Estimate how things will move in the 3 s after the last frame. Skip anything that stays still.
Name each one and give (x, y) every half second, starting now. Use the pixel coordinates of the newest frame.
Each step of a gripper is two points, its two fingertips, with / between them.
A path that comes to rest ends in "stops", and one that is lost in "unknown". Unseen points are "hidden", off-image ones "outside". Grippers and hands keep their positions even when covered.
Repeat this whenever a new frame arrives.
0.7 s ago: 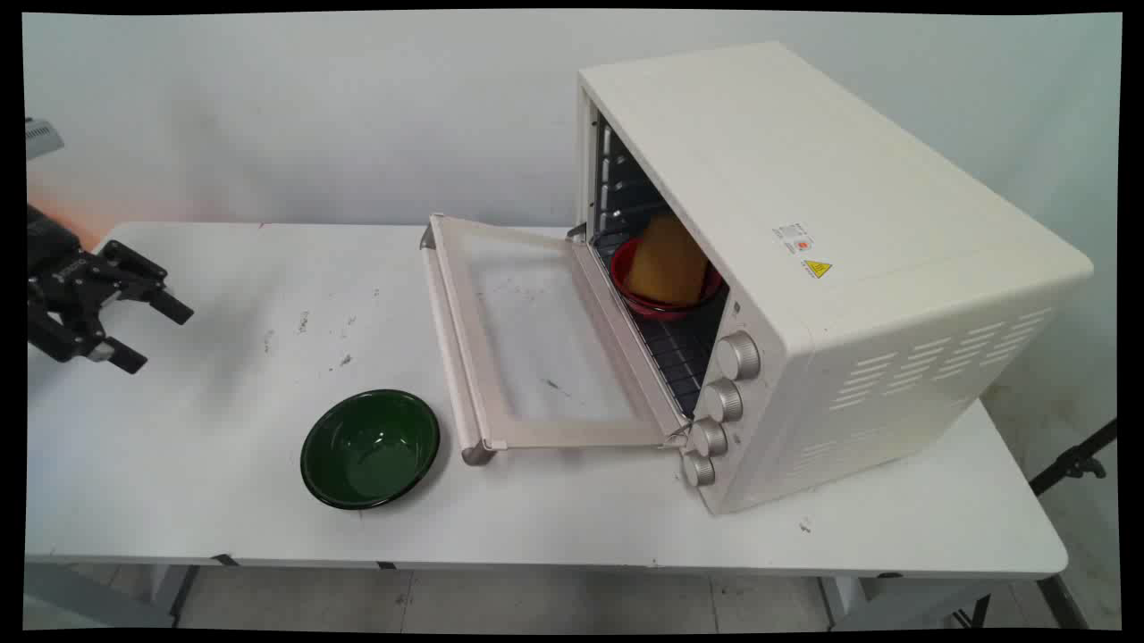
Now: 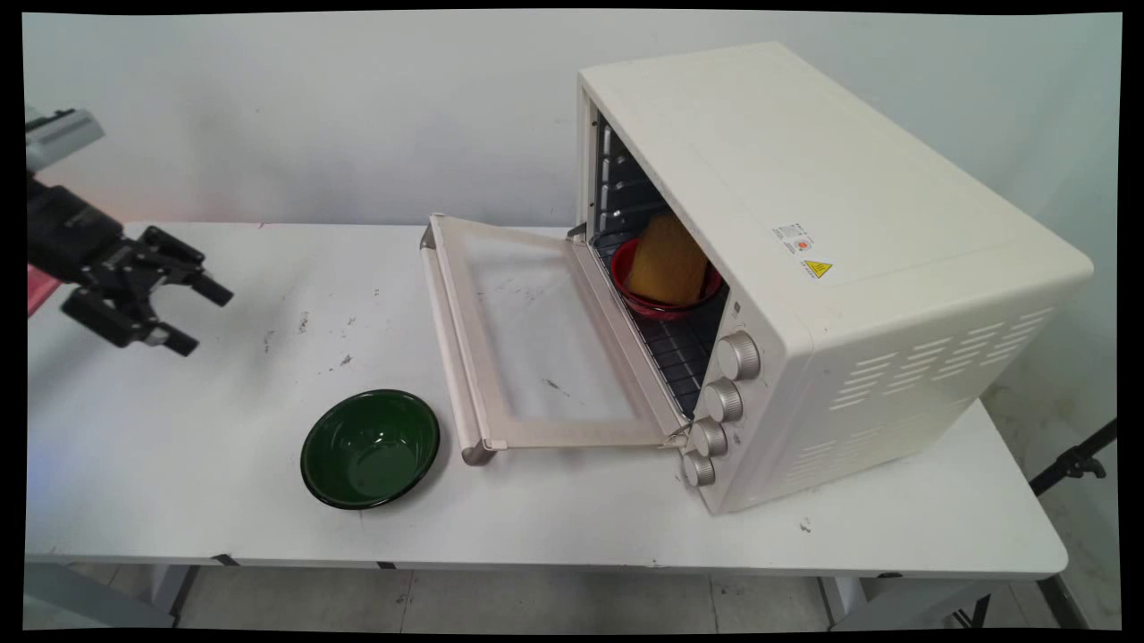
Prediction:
black robot gripper: (229, 298)/(193, 347) (296, 287)/(280, 336) (358, 292)/(356, 339) (403, 315)/(404, 333) (435, 324)/(433, 331) (454, 318)/(452, 325) (463, 304)/(461, 311)

